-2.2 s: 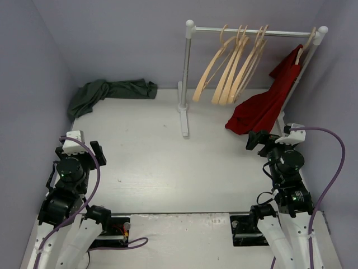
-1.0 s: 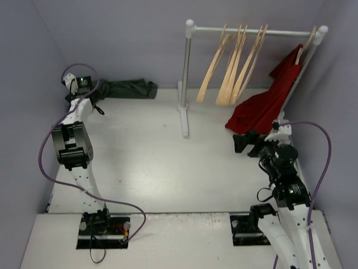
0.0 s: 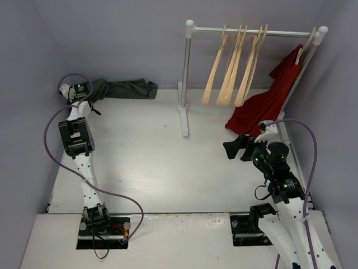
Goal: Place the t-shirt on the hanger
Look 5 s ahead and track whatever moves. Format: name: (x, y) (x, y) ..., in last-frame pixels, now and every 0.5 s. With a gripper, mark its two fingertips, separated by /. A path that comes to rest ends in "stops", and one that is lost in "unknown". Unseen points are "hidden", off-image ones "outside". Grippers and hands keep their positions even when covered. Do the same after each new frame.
dark green t-shirt: (109, 94) (117, 100) (153, 129) (166, 141) (166, 141) (166, 141) (166, 141) (167, 139) (166, 139) (163, 152) (161, 165)
robot's left gripper: (85, 105)/(85, 105) (107, 119)/(107, 119) (154, 145)/(160, 144) (136, 143)/(150, 143) (147, 161)/(159, 162) (152, 162)/(165, 163) (157, 165)/(168, 167) (155, 158)/(155, 158) (140, 139)/(140, 139) (128, 94)/(128, 94) (113, 82)/(113, 82)
robot's right gripper: (224, 143)/(241, 142) (223, 142)/(240, 141) (213, 139)/(229, 135) (182, 156)/(195, 150) (167, 171)/(173, 168) (174, 176)/(180, 174) (170, 180)/(176, 178) (180, 170)/(180, 170) (207, 142)/(207, 142) (206, 97)/(206, 97) (196, 76)/(196, 76)

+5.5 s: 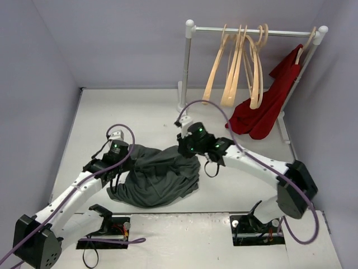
beige clothes hanger: (218, 63) (218, 63) (218, 63) (218, 64) (218, 64) (224, 64) (219, 63) (222, 68) (209, 99) (202, 120) (204, 127)
robot's left gripper: (133, 162)/(133, 162) (128, 128)/(135, 125) (114, 113)/(130, 112) (114, 125)/(130, 126) (116, 126)/(131, 126) (117, 126)/(133, 127) (118, 126)/(133, 127) (118, 126)/(134, 127) (122, 127)/(137, 129) (141, 136)/(152, 142) (144, 138)/(151, 143)
robot's right gripper: (178, 150)/(178, 150) (171, 132)/(177, 129) (182, 98)/(198, 94) (200, 75)/(218, 76) (205, 81)/(213, 83) (214, 83)/(217, 83) (213, 80)/(216, 80) (220, 85)/(223, 85) (214, 119)/(217, 118) (210, 145)/(212, 144) (215, 149)/(217, 147)

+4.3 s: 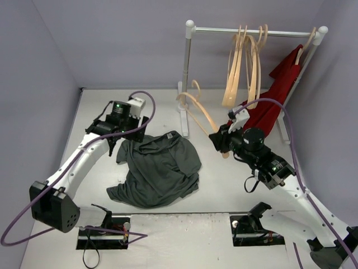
dark green t-shirt: (158, 171) (158, 171) (158, 171) (158, 171) (157, 169) (156, 168) (156, 168) (155, 165) (146, 153) (139, 139) (141, 135)
beige clothes hanger: (201, 115) (203, 125) (206, 127) (206, 128) (198, 134) (186, 141) (179, 141) (175, 138) (169, 118) (164, 104) (163, 103)
robot's left gripper: (131, 131)/(145, 135) (144, 134)/(153, 140) (143, 139)/(150, 145) (146, 143)/(146, 143) (139, 128)/(139, 128) (138, 127)/(138, 127) (141, 127)/(141, 127) (142, 122)/(142, 122) (141, 96)/(141, 96) (136, 82)/(136, 82) (151, 97)/(151, 97)
robot's right gripper: (210, 135)/(213, 134) (213, 147)/(215, 146) (217, 148)/(219, 147) (218, 149)/(220, 148) (212, 154)/(214, 152) (202, 161)/(204, 159) (197, 156)/(198, 154) (193, 157)/(194, 155) (191, 144)/(192, 143) (190, 120)/(191, 118) (183, 126)/(184, 124)

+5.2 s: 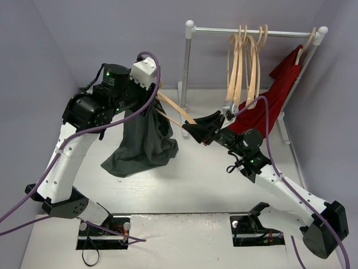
dark green t-shirt: (143, 136) (142, 133) (141, 140) (140, 144) (138, 145) (136, 147) (135, 147) (131, 149) (128, 151) (129, 151) (132, 154)
beige clothes hanger: (163, 104) (161, 104) (156, 118) (152, 125) (149, 127) (150, 129) (150, 127) (148, 124) (146, 122) (146, 123) (148, 129)
robot's left gripper: (146, 97)/(155, 103) (117, 88)/(130, 100) (121, 92)/(128, 105) (132, 104)/(136, 116) (138, 116)/(140, 126) (140, 125)/(140, 126) (138, 126)/(138, 127) (134, 123)/(135, 124) (129, 125)/(130, 125) (130, 126)/(131, 127) (131, 136)/(132, 137)
robot's right gripper: (184, 123)/(185, 121) (187, 124)/(187, 122) (185, 132)/(186, 130) (184, 137)/(185, 135) (183, 138)/(184, 136) (185, 133)/(185, 130) (193, 125)/(201, 112) (193, 126)/(202, 120) (164, 145)/(173, 142) (158, 145)/(164, 144) (181, 138)/(181, 138)

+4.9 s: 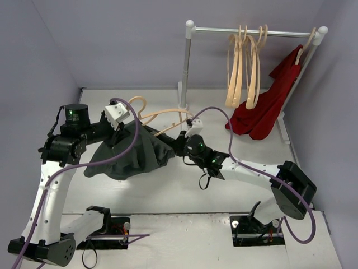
dark green t-shirt: (130, 154) (138, 155) (142, 154) (145, 154) (149, 147) (153, 138) (158, 141) (159, 147) (158, 139) (159, 143) (160, 149)
beige clothes hanger: (147, 127) (151, 135) (154, 140) (155, 140) (155, 131) (157, 118) (158, 124) (157, 136) (156, 122) (159, 127) (162, 134)
robot's left gripper: (130, 132)/(131, 132) (133, 141)/(133, 141) (136, 142)/(137, 143) (136, 142)/(137, 143) (137, 133)/(138, 134) (138, 119)/(139, 120) (143, 130)/(144, 131) (139, 139)/(140, 140) (140, 125)/(141, 127) (142, 133)/(142, 134) (147, 138)/(147, 139)
robot's right gripper: (172, 142)/(172, 142) (192, 130)/(192, 130) (198, 130)/(198, 130) (204, 127)/(204, 127) (204, 120)/(204, 120) (190, 102)/(190, 102) (185, 112)/(185, 112) (201, 119)/(201, 119) (198, 97)/(198, 97) (183, 115)/(183, 115) (174, 132)/(178, 126)

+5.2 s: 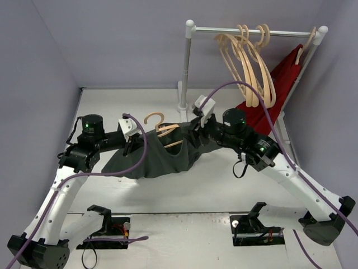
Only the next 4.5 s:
dark green t-shirt: (160, 151) (165, 152) (165, 153) (165, 154) (164, 155) (165, 154) (162, 124) (160, 82) (190, 79) (215, 89)
beige clothes hanger: (163, 137) (161, 140) (161, 141) (161, 143) (161, 143) (162, 139) (162, 92) (166, 36) (202, 41) (223, 48)
robot's left gripper: (148, 140)/(148, 141) (147, 144)/(147, 145) (147, 143)/(148, 144) (147, 144)/(147, 145) (147, 143)/(147, 144) (143, 138)/(144, 143) (112, 106)/(124, 118) (53, 98)/(78, 99) (65, 106)/(87, 107) (79, 106)/(98, 108)
robot's right gripper: (183, 133)/(190, 123) (194, 135)/(203, 118) (191, 138)/(193, 131) (195, 145)/(199, 132) (190, 143)/(191, 139) (194, 142)/(194, 139) (198, 129)/(199, 127) (198, 54)/(200, 51) (230, 76)/(232, 74) (251, 80)/(254, 78)

